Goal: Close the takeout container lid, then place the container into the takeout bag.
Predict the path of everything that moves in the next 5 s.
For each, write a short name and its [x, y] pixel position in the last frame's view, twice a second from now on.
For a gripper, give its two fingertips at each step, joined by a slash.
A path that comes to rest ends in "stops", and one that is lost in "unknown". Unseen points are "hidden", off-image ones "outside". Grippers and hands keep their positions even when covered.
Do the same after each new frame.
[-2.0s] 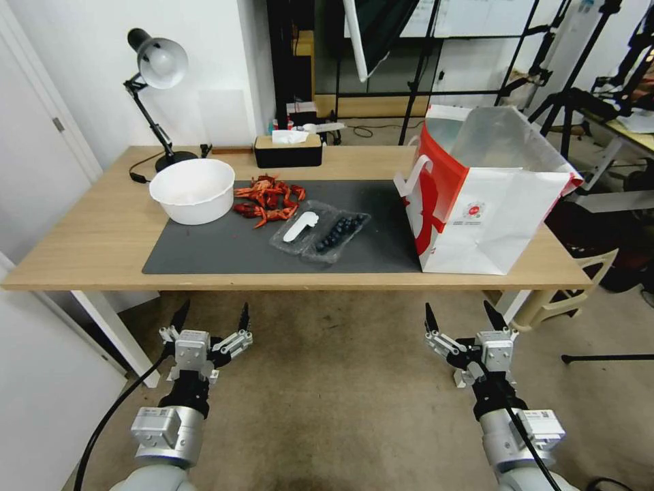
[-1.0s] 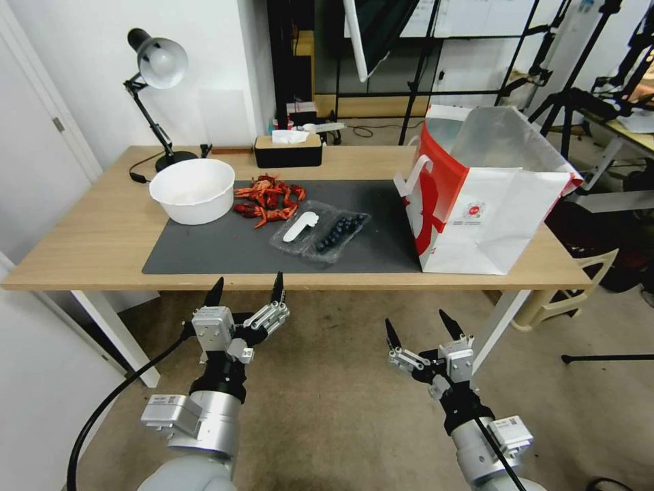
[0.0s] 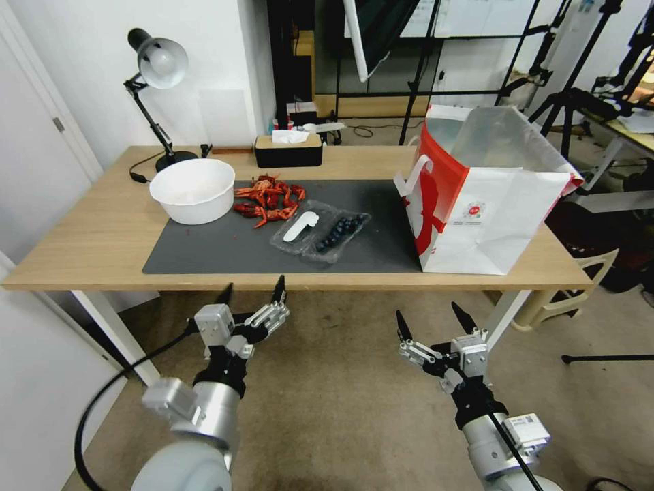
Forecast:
clear plastic clamshell container of blueberries: [321, 231] [321, 231] [321, 231] [321, 231] [321, 231] [322, 231] [328, 233] [333, 234] [339, 238] [337, 239] [334, 239]
robot's left gripper: [234, 284]/[283, 277] [289, 262]/[309, 237] [296, 259]/[312, 232] [297, 248]/[315, 222] [300, 256]/[320, 231] [305, 254]/[325, 228] [315, 249]/[332, 221] [331, 250]/[348, 222] [348, 263]/[367, 236] [340, 268]/[359, 241] [317, 274]/[339, 250]
robot's right gripper: [451, 305]/[398, 313] [450, 306]/[397, 315] [451, 304]/[397, 313] [446, 306]/[395, 314] [444, 307]/[393, 315] [446, 308]/[395, 316] [449, 309]/[398, 317] [449, 311]/[398, 319] [448, 313]/[398, 321] [444, 313]/[394, 321] [440, 313]/[391, 321]

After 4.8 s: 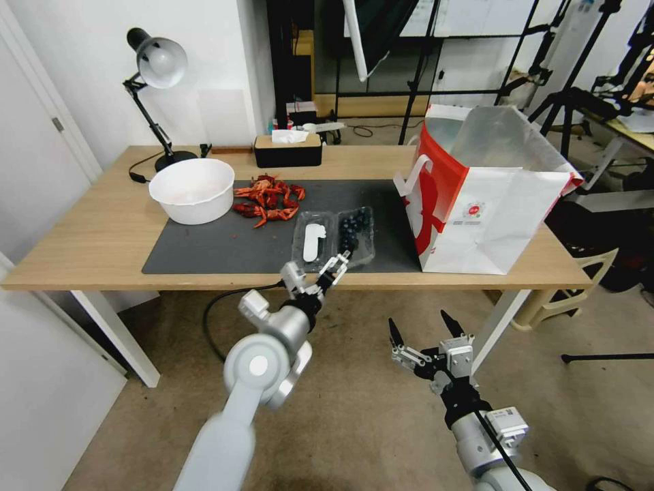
robot's left gripper: [337, 273]/[356, 246] [275, 269]/[313, 262] [232, 298]/[280, 309] [234, 299]/[282, 311] [249, 288]/[294, 292] [284, 282]/[311, 260] [325, 283]/[344, 253] [341, 275]/[360, 245] [334, 268]/[352, 238] stops

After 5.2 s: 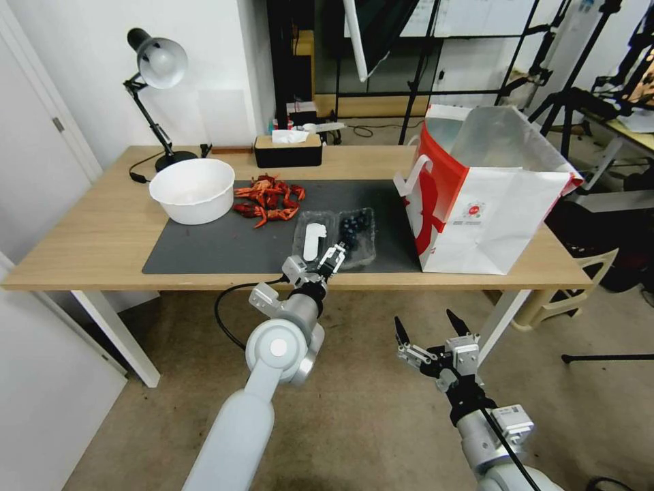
clear plastic clamshell container of blueberries: [334, 239] [333, 238] [336, 234] [348, 232] [361, 233] [364, 233] [365, 234] [365, 234] [365, 234] [367, 234] [372, 232]
robot's left gripper: [329, 270]/[347, 240] [322, 268]/[340, 240] [313, 253]/[337, 231] [321, 228]/[352, 217] [365, 230]/[392, 218] [377, 240]/[399, 224] [375, 246]/[387, 241] [374, 249]/[374, 249] [372, 246]/[372, 246] [377, 246]/[377, 246] [391, 246]/[391, 246]
robot's right gripper: [446, 311]/[396, 319] [445, 313]/[395, 321] [443, 314]/[394, 321] [444, 313]/[395, 321] [452, 313]/[401, 321] [454, 313]/[403, 321] [454, 312]/[403, 319] [455, 305]/[405, 311] [456, 256]/[428, 239] [423, 247]/[409, 221] [430, 238]/[412, 213]

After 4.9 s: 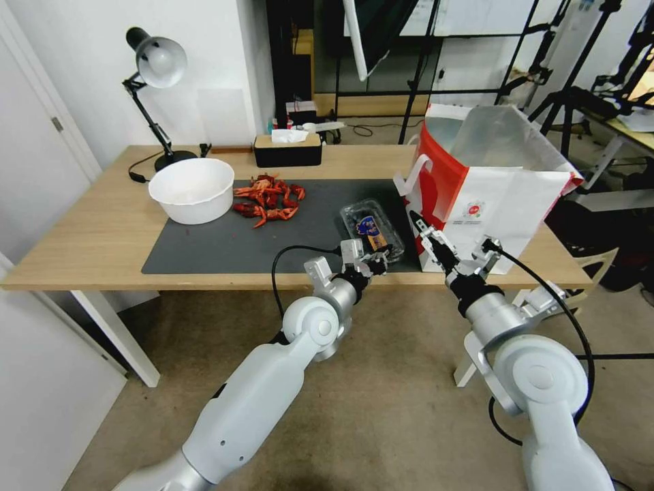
white and red takeout bag: [485, 188] [484, 186] [482, 183] [481, 183] [481, 183] [481, 181] [481, 178] stops
robot's right gripper: [431, 239]/[414, 213] [436, 235]/[412, 213] [440, 238]/[411, 219] [424, 243]/[397, 224] [418, 245]/[391, 226] [413, 242]/[387, 222] [403, 215]/[375, 196] [402, 212]/[373, 194] [394, 219]/[364, 203] [394, 227]/[363, 212] [391, 233]/[360, 218]

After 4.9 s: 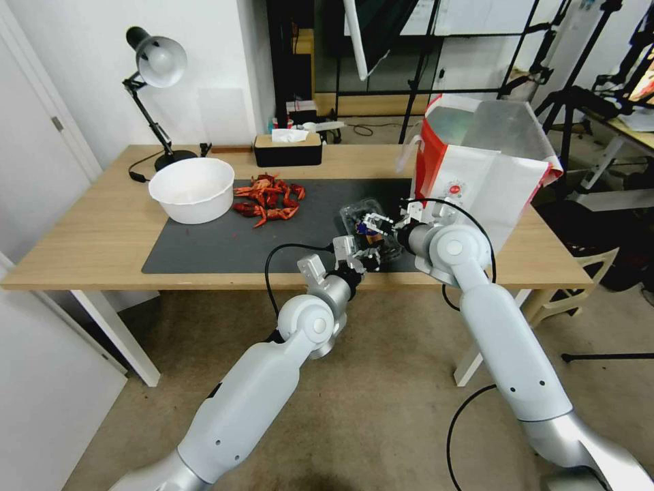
clear plastic clamshell container of blueberries: [371, 232] [368, 233] [366, 234] [362, 235] [362, 235] [366, 235] [369, 233] [356, 216] [370, 153] [467, 83] hidden
robot's left gripper: [383, 241]/[383, 241] [383, 241]/[383, 241] [383, 240]/[383, 239] [383, 239]/[383, 239] [381, 238]/[382, 238] [368, 234]/[368, 234] [336, 236]/[336, 236] [293, 250]/[302, 250] [227, 278]/[262, 278] [216, 288]/[257, 287] [223, 288]/[263, 288]
robot's right gripper: [392, 232]/[361, 217] [388, 236]/[358, 221] [385, 239]/[355, 223] [377, 235]/[360, 226] [370, 232]/[370, 232] [375, 230]/[375, 230] [379, 224]/[378, 224] [369, 215]/[369, 215] [368, 149]/[367, 149] [494, 41]/[494, 41] [531, 92]/[531, 92]

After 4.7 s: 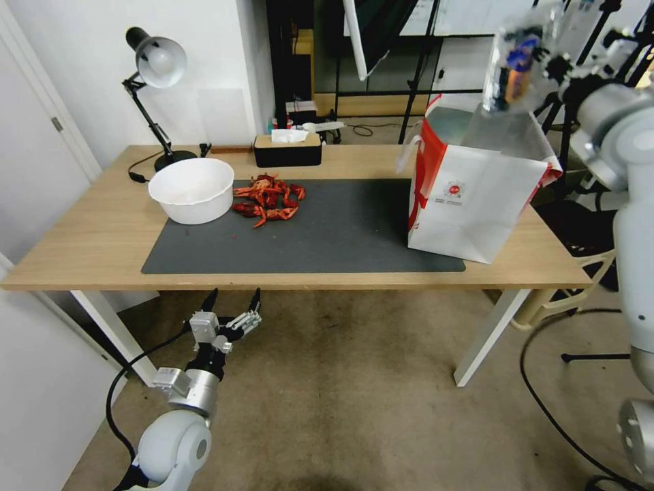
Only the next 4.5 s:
robot's left gripper: [218, 289]/[258, 289] [223, 288]/[263, 288] [219, 286]/[259, 285] [214, 283]/[255, 281] [208, 283]/[251, 282] [206, 292]/[249, 291] [205, 298]/[249, 298] stops
robot's right gripper: [544, 46]/[544, 46] [519, 106]/[519, 106] [506, 131]/[493, 119] [514, 86]/[475, 74] [460, 156]/[413, 166] [466, 239]/[418, 247] [464, 281]/[416, 283] [454, 289]/[407, 290] stops

